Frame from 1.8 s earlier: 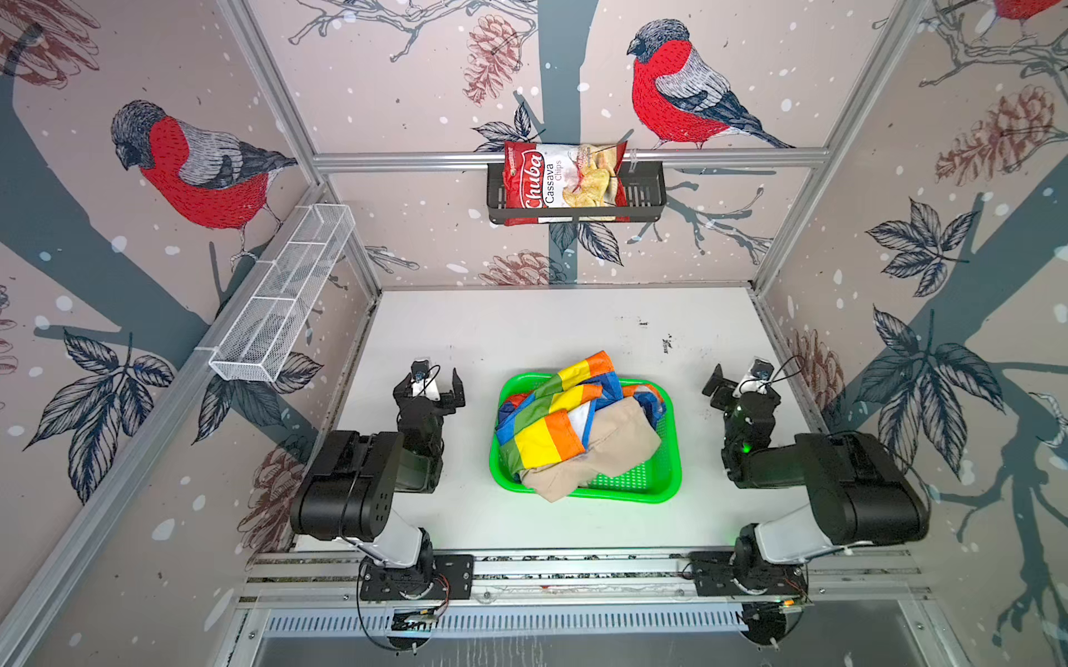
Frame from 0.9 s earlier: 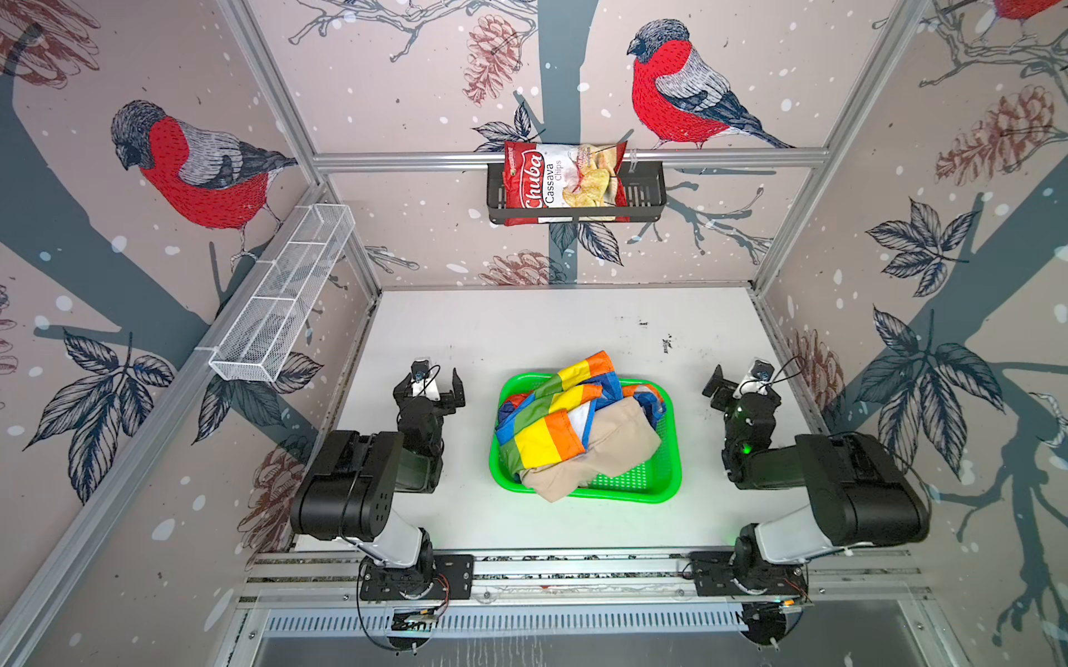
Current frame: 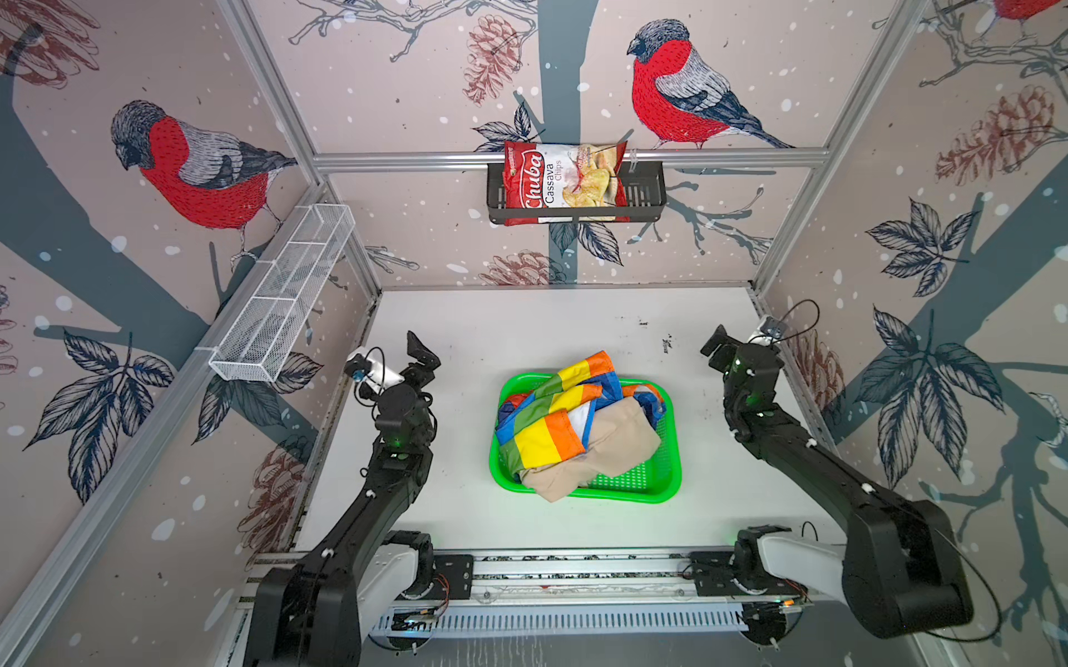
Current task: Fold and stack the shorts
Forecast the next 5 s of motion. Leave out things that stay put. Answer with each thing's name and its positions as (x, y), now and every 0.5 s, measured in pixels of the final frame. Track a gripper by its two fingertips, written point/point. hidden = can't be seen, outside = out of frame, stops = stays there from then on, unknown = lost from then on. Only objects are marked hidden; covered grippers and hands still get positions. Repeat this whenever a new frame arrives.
green plastic basket: (586, 437) (586, 437) (591, 433) (640, 404) (673, 385) (690, 380) (703, 375) (708, 368) (718, 362) (728, 356) (732, 354)
rainbow striped shorts: (567, 417) (567, 417) (575, 415) (636, 384) (678, 364) (695, 358) (707, 354) (716, 348) (771, 294) (813, 240) (816, 246)
beige shorts: (601, 447) (601, 447) (605, 445) (643, 416) (670, 397) (684, 392) (698, 387) (702, 377) (723, 358) (724, 334) (708, 341)
robot's left gripper: (376, 361)/(410, 334) (426, 385)/(450, 363) (496, 435)/(519, 419) (552, 338)/(581, 327) (570, 359)/(596, 351) (625, 381)/(644, 374) (649, 364)/(667, 356) (651, 368)/(665, 363) (664, 356)/(678, 351) (671, 356)/(684, 351) (678, 349)/(690, 345)
robot's right gripper: (719, 328)/(760, 347) (643, 378)/(671, 381) (651, 397)/(662, 399) (717, 402)/(721, 406) (745, 396)/(759, 428) (735, 350)/(765, 372) (674, 315)/(708, 321) (685, 300)/(687, 301) (751, 226)/(752, 226) (780, 149)/(781, 149) (773, 185)/(775, 185)

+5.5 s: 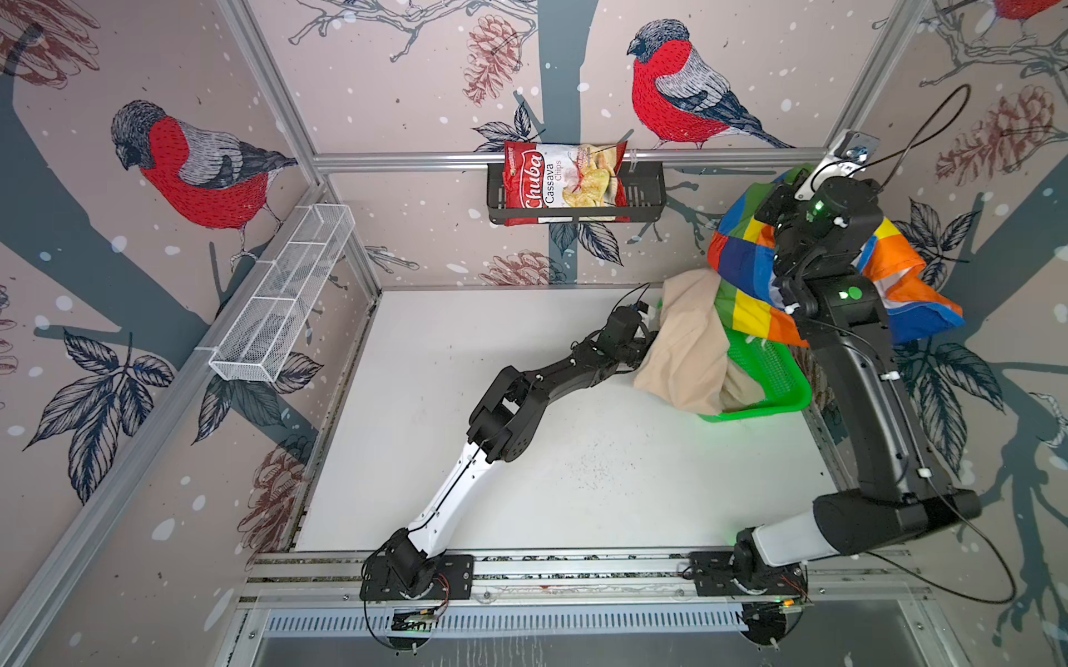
rainbow striped shorts: (814, 260) (792, 250) (769, 240) (690, 250) (596, 313) (575, 366) stops
beige shorts: (692, 352) (700, 361) (708, 370) (711, 369) (711, 361) stops
robot's left gripper: (670, 353)/(688, 346) (650, 362)/(667, 356) (689, 333)/(706, 328) (638, 331)/(654, 321) (515, 329)/(528, 315) (462, 362)/(480, 345) (471, 374)/(489, 357) (470, 381)/(488, 358) (485, 370)/(498, 349) (471, 367)/(483, 344) (465, 377)/(478, 352)
robot's right gripper: (800, 172)/(802, 172) (792, 220)/(794, 220) (800, 127)/(802, 128) (711, 157)/(712, 157) (592, 231)/(593, 231) (619, 338)/(649, 342) (567, 351)/(605, 342) (506, 382)/(531, 363) (546, 330)/(548, 329) (499, 377)/(531, 350) (532, 344)/(533, 344)

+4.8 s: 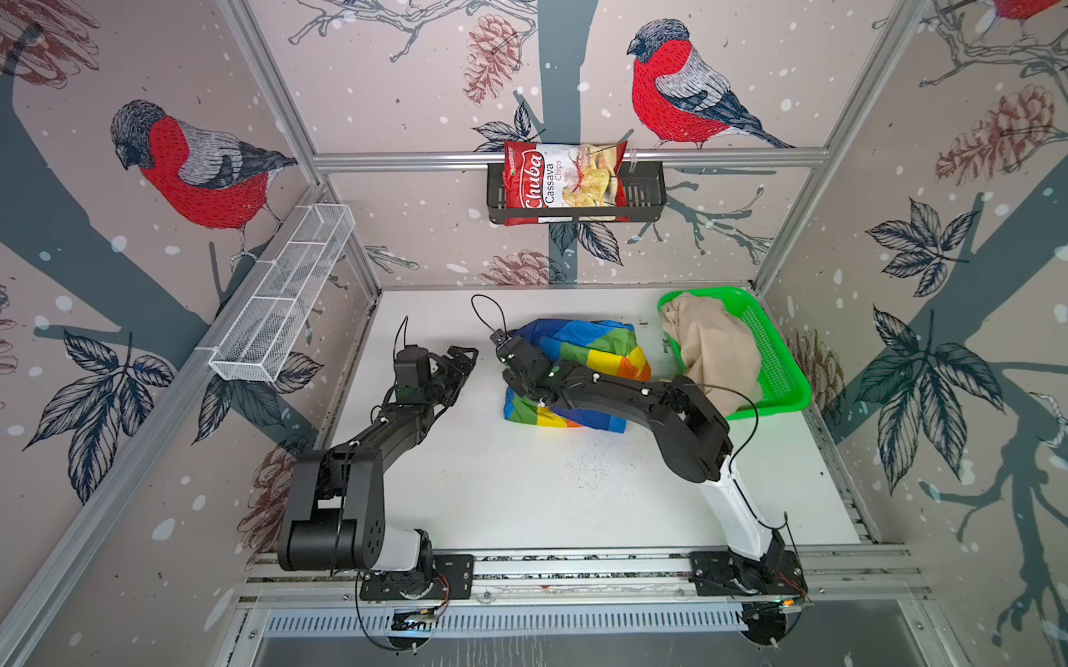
rainbow striped shorts: (576, 374) (584, 382) (605, 412) (607, 410) (607, 410) (604, 407) (586, 385) (577, 372) (567, 359) (564, 267) (562, 350)
robot's left gripper: (463, 377)/(476, 351) (475, 366)/(487, 341) (496, 352)/(509, 330) (520, 401)/(539, 378) (544, 390)/(558, 373) (552, 342)/(553, 341) (526, 337)/(527, 335) (524, 339)/(525, 337) (523, 304)/(524, 303) (506, 164)/(508, 162) (489, 379)/(491, 378)
robot's right gripper: (514, 367)/(528, 355) (543, 328)/(544, 328) (589, 397)/(590, 397) (584, 407)/(585, 406) (585, 420)/(585, 420) (601, 413)/(618, 409) (612, 470)/(635, 463) (614, 442)/(636, 436) (629, 373)/(630, 373) (691, 205)/(692, 205) (637, 400)/(637, 400)

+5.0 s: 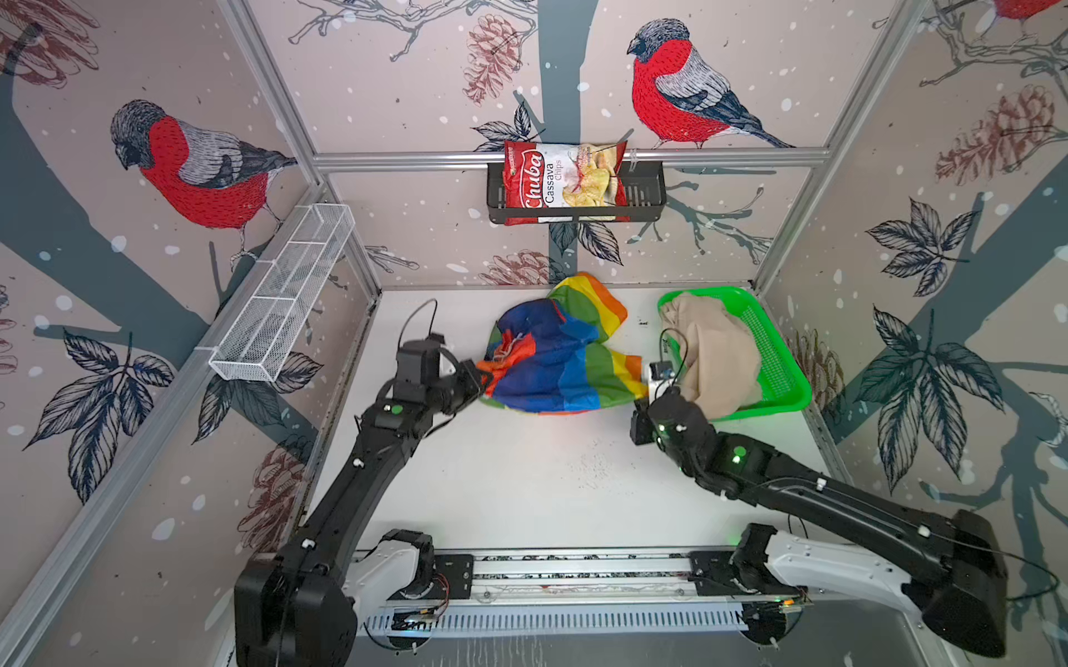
rainbow striped shorts: (562, 350) (559, 397) (570, 405) (571, 405) (565, 397) (560, 394) (559, 394) (559, 394) (559, 394) (560, 396) (569, 404)
robot's left gripper: (489, 379)/(491, 378) (465, 424)/(490, 403) (468, 385)/(491, 368) (476, 385)/(493, 372) (465, 371)/(466, 370) (440, 370)/(440, 369) (443, 355)/(459, 339) (503, 351)/(522, 340) (515, 386)/(531, 380) (514, 392)/(529, 387) (532, 402)/(546, 399)
robot's right gripper: (637, 400)/(637, 400) (636, 423)/(662, 424) (630, 386)/(643, 387) (609, 394)/(623, 396) (625, 415)/(636, 418) (642, 422)/(648, 424) (625, 372)/(637, 375) (607, 323)/(621, 325) (594, 328)/(607, 332) (621, 317)/(621, 318) (645, 319)/(648, 319)

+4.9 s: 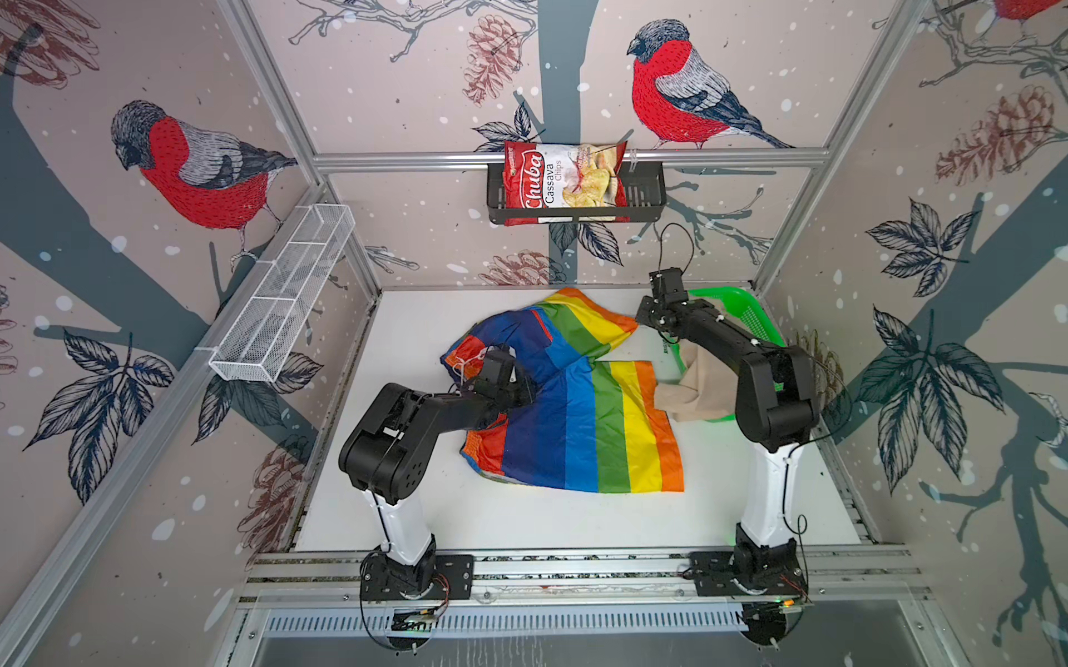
rainbow striped shorts: (564, 399) (586, 420) (587, 420) (588, 420) (588, 419) (585, 415) (584, 414) (584, 414) (584, 414) (568, 389) (549, 359)
robot's left gripper: (523, 397)/(537, 394) (536, 406)/(557, 404) (459, 397)/(494, 381) (462, 398)/(492, 379) (474, 386)/(475, 386) (451, 391)/(469, 377) (463, 374)/(486, 354) (470, 351)/(492, 333) (484, 349)/(507, 339) (495, 299)/(497, 299) (522, 258)/(524, 259)
robot's right gripper: (649, 314)/(650, 314) (605, 307)/(623, 309) (560, 305)/(589, 299) (560, 323)/(578, 319) (584, 306)/(584, 306) (598, 299)/(609, 301) (599, 304)/(617, 306) (600, 307)/(618, 309) (600, 308)/(618, 311) (611, 296)/(626, 300) (640, 268)/(658, 275)

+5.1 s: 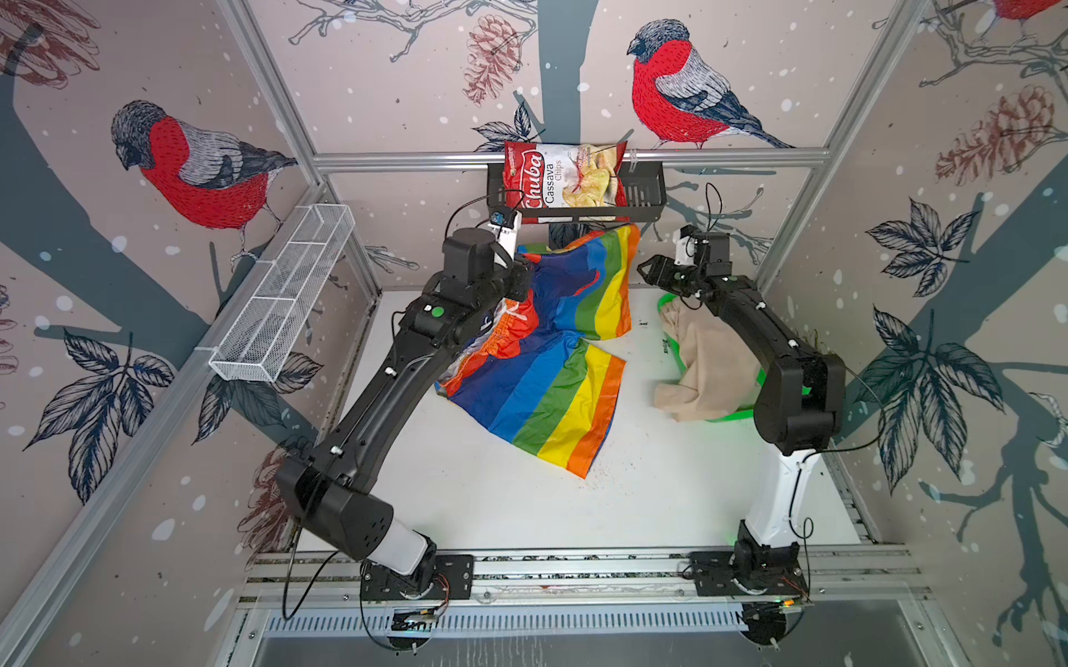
rainbow striped shorts: (546, 354) (545, 365) (544, 376) (536, 389) (536, 389) (542, 364) (563, 296) (563, 305) (548, 384) (554, 411) (559, 427)
robot's left gripper: (522, 257)/(524, 258) (520, 277)/(522, 278) (515, 278)/(517, 279) (515, 279)/(517, 280) (513, 277)/(515, 278) (507, 273)/(508, 274) (493, 166)/(495, 166) (496, 277)/(497, 278) (514, 426)/(518, 426) (469, 420)/(502, 410) (470, 430)/(473, 429)
robot's right gripper: (638, 267)/(656, 275) (628, 278)/(647, 285) (655, 282)/(671, 294) (598, 320)/(616, 320) (574, 375)/(608, 357) (608, 358)/(610, 357) (674, 178)/(676, 178) (692, 291)/(693, 291) (661, 426)/(662, 426) (680, 430)/(680, 430) (680, 425)/(681, 425)

